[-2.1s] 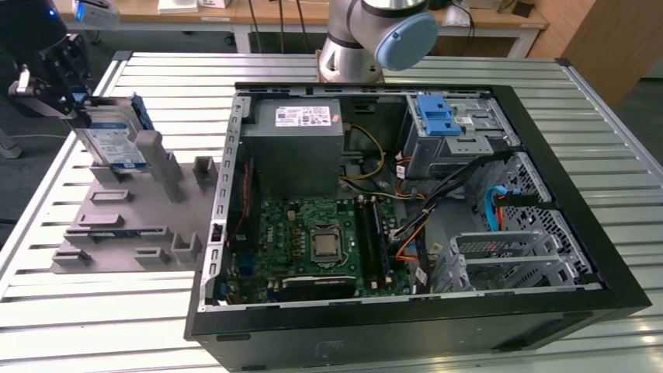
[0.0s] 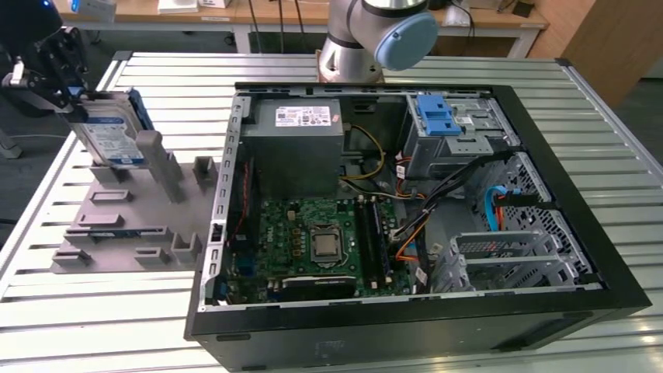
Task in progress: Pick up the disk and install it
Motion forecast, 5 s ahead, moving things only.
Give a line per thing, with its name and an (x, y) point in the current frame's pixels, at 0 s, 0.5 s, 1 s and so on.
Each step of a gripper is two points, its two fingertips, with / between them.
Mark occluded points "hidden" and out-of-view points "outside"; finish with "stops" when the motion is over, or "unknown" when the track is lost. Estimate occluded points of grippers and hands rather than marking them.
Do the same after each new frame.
hard disk in blue caddy: (114, 131) (113, 129) (112, 128) (112, 127) (111, 125) (110, 123) (109, 122) (109, 120) stops
gripper: (88, 109)/(81, 121) (87, 108)/(80, 120) (86, 106)/(79, 118) (85, 104)/(77, 116) (84, 102)/(76, 115) (83, 101)/(75, 113) (82, 99)/(74, 111) (81, 97)/(73, 110) (80, 95)/(72, 108) stops

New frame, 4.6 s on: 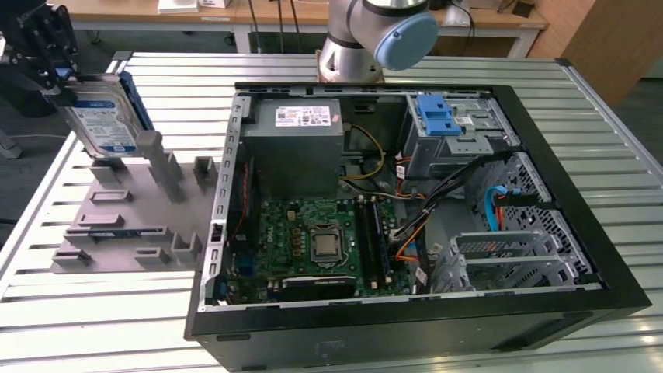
hard disk in blue caddy: (107, 117) (106, 116) (105, 114) (104, 112) (103, 111) (102, 109) (101, 107) (101, 105) (100, 103) stops
gripper: (78, 93)/(70, 105) (77, 91)/(69, 103) (76, 89)/(67, 101) (75, 87)/(66, 99) (73, 85)/(65, 97) (72, 82)/(63, 95) (71, 80)/(62, 93) (69, 78)/(60, 90) (68, 76)/(59, 88) stops

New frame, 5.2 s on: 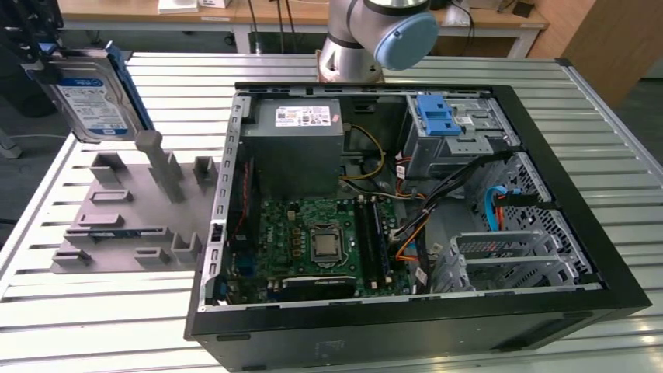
hard disk in blue caddy: (97, 97) (96, 95) (95, 93) (94, 90) (93, 88) (92, 85) (90, 83) (89, 80) (87, 78) (86, 76) (84, 73)
gripper: (65, 71)/(56, 83) (63, 68)/(54, 81) (62, 66)/(52, 78) (60, 63)/(51, 75) (58, 60)/(49, 72) (57, 57)/(47, 69) (55, 55)/(45, 67) (53, 52)/(43, 64) (52, 49)/(41, 61) (50, 46)/(39, 58) (48, 43)/(37, 55)

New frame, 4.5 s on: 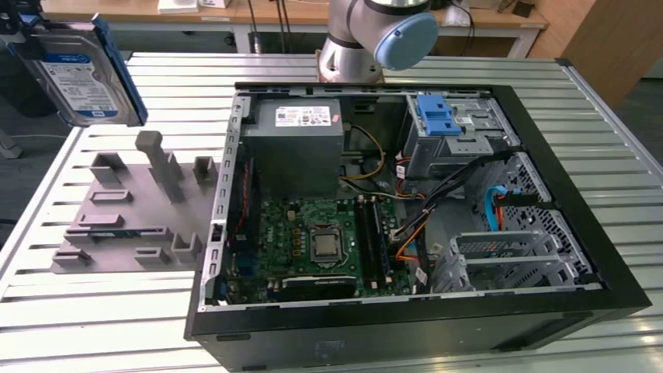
hard disk in blue caddy: (86, 76) (84, 73) (83, 69) (81, 67) (80, 64) (78, 61) (76, 58) (74, 54) (73, 51) (71, 49) (69, 47)
gripper: (50, 46)/(39, 58) (48, 43)/(37, 55) (46, 40)/(35, 52) (44, 36)/(33, 48) (41, 32)/(30, 44) (39, 29)/(28, 41) (37, 25)/(25, 37) (35, 22)/(23, 34) (33, 19)/(21, 31) (31, 16)/(19, 28) (29, 13)/(17, 24)

